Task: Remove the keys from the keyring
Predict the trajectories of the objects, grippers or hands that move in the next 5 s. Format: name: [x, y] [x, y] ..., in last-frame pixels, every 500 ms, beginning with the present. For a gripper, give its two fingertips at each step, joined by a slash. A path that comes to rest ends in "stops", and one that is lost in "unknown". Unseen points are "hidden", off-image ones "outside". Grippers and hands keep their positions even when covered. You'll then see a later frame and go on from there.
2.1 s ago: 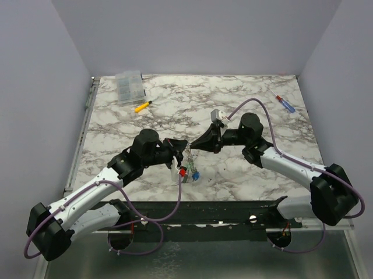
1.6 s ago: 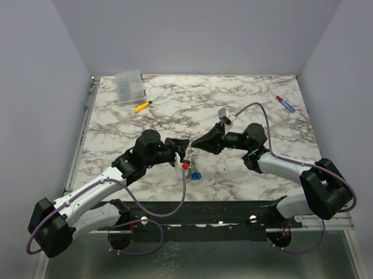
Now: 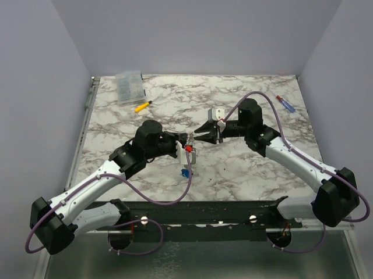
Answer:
large metal keyring with tagged keys: [189, 156] [189, 156] [189, 156] [189, 156] [189, 157] [190, 154] [192, 154] [191, 155] [190, 153] [189, 151] [188, 148]
robot's right gripper: [194, 139]/[194, 133] [191, 145]/[190, 138] [189, 144]/[188, 142] [190, 140]/[190, 140] [192, 139]/[192, 138] [192, 136]/[192, 136] [192, 135]/[192, 135] [193, 137]/[193, 137] [194, 140]/[194, 140] [190, 139]/[190, 139] [204, 127]/[204, 116]

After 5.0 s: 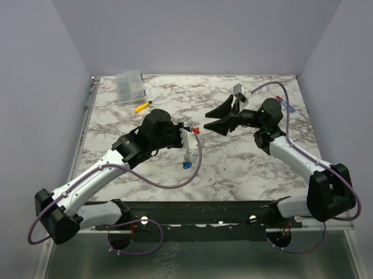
large metal keyring with tagged keys: [188, 148] [194, 141] [198, 141] [203, 140] [200, 135] [204, 143] [199, 142] [199, 140] [198, 138] [195, 137] [195, 136]
robot's left gripper: [187, 132]/[187, 132] [188, 126]/[189, 127] [194, 126]/[194, 127] [199, 127]/[199, 128] [197, 119]/[197, 120] [196, 126]/[196, 126] [193, 130]/[194, 130] [193, 128]/[193, 129] [190, 126]/[191, 126] [185, 123]/[186, 123] [187, 124]/[187, 124]
robot's right gripper: [204, 126]/[205, 115] [205, 128]/[207, 118] [206, 127]/[207, 119] [203, 130]/[204, 121] [217, 133]/[219, 126] [218, 133]/[220, 128] [225, 133]/[229, 126] [217, 136]/[220, 129] [209, 137]/[214, 129] [207, 134]/[212, 128] [197, 129]/[202, 123]

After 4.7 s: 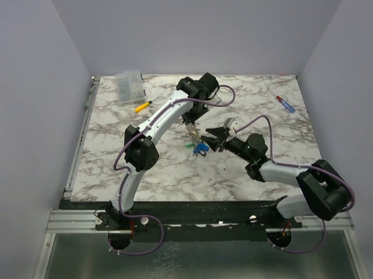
robot's left gripper: [186, 123]/[186, 123] [187, 123]/[188, 124] [188, 124]/[189, 125] [189, 124]/[189, 125] [189, 125]/[189, 126] [189, 126]/[190, 127] [186, 126]/[186, 126] [188, 135]/[189, 135] stops
robot's right gripper: [202, 135]/[206, 129] [195, 129]/[201, 123] [192, 124]/[197, 118] [195, 121]/[197, 119] [195, 122]/[197, 120] [194, 121]/[194, 121] [195, 124]/[195, 124] [196, 132]/[196, 132] [197, 139]/[198, 136] [197, 133]/[201, 126] [193, 140]/[197, 135]

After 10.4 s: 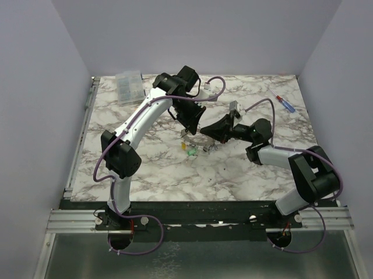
large metal keyring with tagged keys: [197, 142] [191, 143] [191, 143] [192, 143] [193, 143] [198, 148] [205, 151] [200, 152] [199, 151] [201, 142] [203, 140]
key with black tag: [185, 133] [185, 134] [186, 134] [186, 135] [186, 135] [186, 137] [187, 138] [186, 137] [167, 132] [136, 141] [138, 146]
robot's left gripper: [194, 133]/[194, 133] [193, 136]/[193, 136] [193, 136]/[194, 137] [194, 136]/[194, 137] [194, 137]/[194, 137] [194, 137]/[194, 137] [195, 138]/[196, 138] [195, 137]/[195, 138] [176, 121]/[176, 121] [135, 133]/[136, 134] [147, 142]/[149, 143]
robot's right gripper: [200, 131]/[200, 131] [201, 138]/[201, 137] [197, 136]/[198, 131] [196, 134]/[196, 132] [195, 134]/[195, 133] [196, 134]/[196, 134] [199, 138]/[199, 138] [199, 145]/[199, 145] [202, 139]/[202, 139] [203, 131]/[203, 130] [203, 131]/[203, 131]

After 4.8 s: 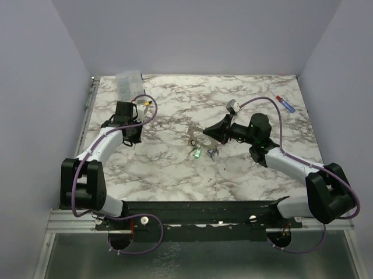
large metal keyring with tagged keys: [202, 140] [203, 140] [202, 140] [202, 142] [201, 144] [202, 146] [205, 152] [203, 165] [201, 163] [200, 156] [199, 147]
key with black tag: [133, 144] [144, 148] [145, 146] hidden hidden hidden hidden hidden hidden [143, 145] [143, 145]
robot's left gripper: [139, 139]/[140, 139] [150, 145]/[151, 145] [141, 143]/[146, 143] [131, 139]/[144, 139] [165, 123]/[175, 136] [188, 131]/[191, 143] [195, 144]/[195, 144] [190, 167]/[190, 168] [190, 164]/[190, 164] [189, 149]/[189, 149] [190, 141]/[190, 141]
robot's right gripper: [203, 131]/[203, 131] [203, 131]/[203, 131] [203, 131]/[203, 131] [203, 131]/[203, 131] [202, 136]/[202, 136] [201, 139]/[201, 139] [207, 132]/[208, 127] [216, 124]/[222, 109] [216, 124]/[222, 109] stops

